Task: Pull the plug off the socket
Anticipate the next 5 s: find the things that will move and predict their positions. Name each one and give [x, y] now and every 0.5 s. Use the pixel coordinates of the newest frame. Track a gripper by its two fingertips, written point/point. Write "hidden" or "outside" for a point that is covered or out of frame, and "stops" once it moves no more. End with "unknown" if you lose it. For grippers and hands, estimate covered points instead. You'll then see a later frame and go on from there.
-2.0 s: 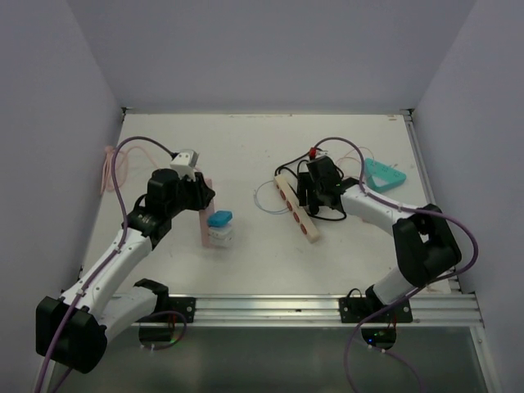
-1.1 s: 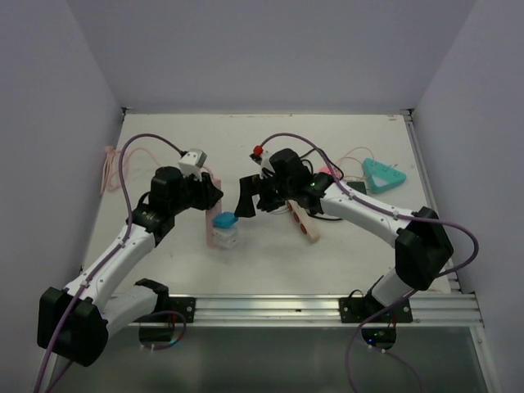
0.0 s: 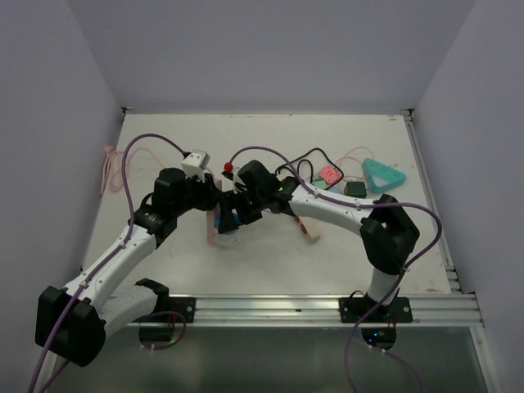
pink power strip: [213, 212] [202, 209] [201, 209] [207, 210] [211, 209] [215, 207] stops
blue plug adapter: [226, 218] [248, 214] [298, 197] [325, 189] stops
white square plug adapter: [226, 232] [217, 227] [215, 226] [220, 227] [224, 227] [228, 225] [231, 222] stops
white charger plug: [226, 240] [216, 236] [214, 235] [220, 237] [224, 237] [228, 235] [229, 234] [230, 233] [232, 233] stops
robot's left gripper: [215, 191]/[222, 192] [204, 188]/[212, 189] [198, 188]/[205, 189] [206, 188]/[213, 189] [211, 189]/[218, 190] [215, 185]/[222, 186] [217, 185]/[224, 186] [217, 184]/[223, 185] [215, 184]/[228, 186] [211, 198]/[231, 199] [218, 205]/[224, 205]
robot's right gripper: [221, 231]/[236, 224] [233, 231]/[247, 222] [289, 201]/[308, 197] [318, 193]/[337, 194] [307, 189]/[333, 191] [255, 213]/[277, 206] [223, 227]/[244, 216] [223, 229]/[236, 222] [225, 229]/[239, 221] stops

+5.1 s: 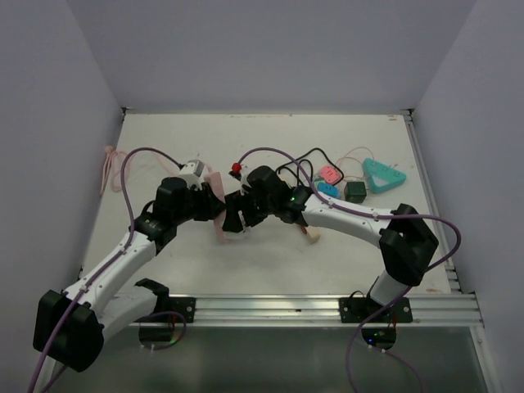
pink power strip: [218, 206] [214, 204] [211, 201] [210, 198] [213, 196] [218, 192] [218, 191] [214, 189] [204, 189] [207, 196] [222, 204]
white square plug adapter: [235, 222] [265, 207] [295, 191] [311, 182] [300, 181] hidden [297, 181] stops
white charger plug: [235, 233] [231, 230] [227, 226] [227, 223] [229, 221] [233, 219] [235, 219] hidden hidden hidden [326, 176]
robot's left gripper: [218, 205]/[224, 205] [203, 196]/[211, 197] [196, 193]/[204, 194] [211, 197]/[218, 198] [213, 197]/[220, 197] [219, 190]/[225, 192] [220, 189]/[226, 191] [218, 188]/[225, 190] [195, 187]/[203, 189] [209, 194]/[217, 195] [222, 203]/[229, 203]
robot's right gripper: [225, 228]/[240, 220] [230, 228]/[244, 218] [295, 200]/[313, 197] [309, 191]/[331, 190] [282, 196]/[307, 190] [237, 222]/[258, 212] [222, 228]/[240, 217] [229, 227]/[241, 219] [267, 227]/[280, 220] [320, 187]/[337, 187] [312, 185]/[339, 186]

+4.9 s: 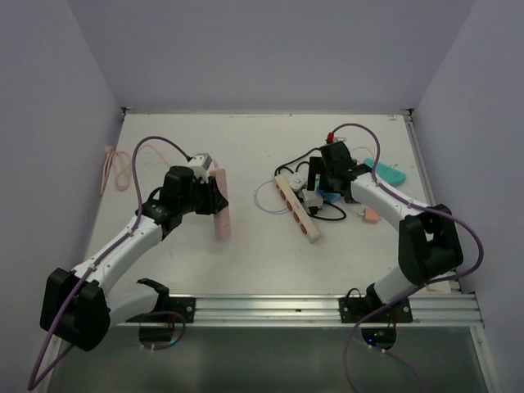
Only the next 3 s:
pink power strip: [220, 204] [236, 205] [242, 202] [246, 197] stops
robot's left gripper: [221, 202]/[227, 203] [234, 208]/[240, 207] [234, 197]/[251, 191] [187, 174]/[211, 168] [112, 126]/[149, 114] [77, 127]/[117, 111] [85, 132]/[125, 116]
robot's right gripper: [313, 186]/[339, 187] [321, 173]/[350, 176] [338, 173]/[370, 177] [364, 161]/[400, 166] [419, 152]/[463, 163] [430, 154]/[475, 166] [424, 153]/[468, 164]

